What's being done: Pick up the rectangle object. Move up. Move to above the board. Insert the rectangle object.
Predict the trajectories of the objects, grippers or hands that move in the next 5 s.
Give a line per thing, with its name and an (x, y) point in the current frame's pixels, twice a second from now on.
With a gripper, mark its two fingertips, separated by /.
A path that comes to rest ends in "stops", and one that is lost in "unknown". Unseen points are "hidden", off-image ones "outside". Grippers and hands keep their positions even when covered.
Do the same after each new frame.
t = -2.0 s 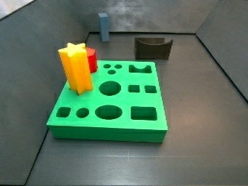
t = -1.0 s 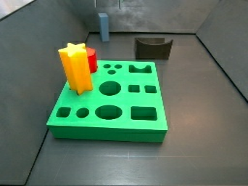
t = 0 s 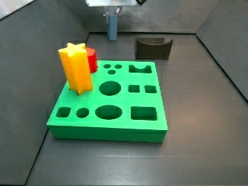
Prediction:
blue rectangular block: (112, 26) (112, 26) (112, 23) (112, 15) (109, 3) (107, 0) hidden hidden hidden hidden hidden
gripper: (117, 22)/(108, 23) (116, 22)/(108, 23) (116, 21)/(108, 22) (116, 10)/(108, 10) outside outside outside outside outside outside outside

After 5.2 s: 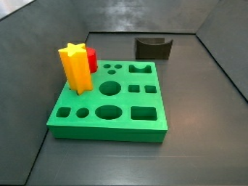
blue rectangular block: hidden hidden hidden (119, 0) (121, 9) (130, 41) (143, 70) (144, 83) (145, 89) (146, 90) (146, 93)
gripper: outside outside outside outside outside (142, 38)/(129, 31) (152, 69)/(143, 59) (154, 84)/(148, 72) (152, 92)/(148, 80) (152, 93)/(149, 80) (154, 97)/(151, 84)

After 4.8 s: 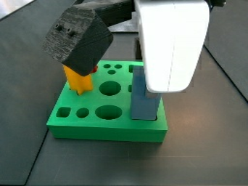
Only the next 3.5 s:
blue rectangular block: (146, 92) (146, 93) (145, 94) (143, 97) (141, 100) (139, 102) (139, 103) (139, 104)
green shape-sorting board: (109, 101) (108, 101) (108, 101) (106, 102) (105, 102) stops
gripper: (153, 95)/(150, 83) (154, 97)/(151, 85) (153, 97)/(150, 85) (147, 99)/(146, 86) (146, 100)/(144, 87) stops

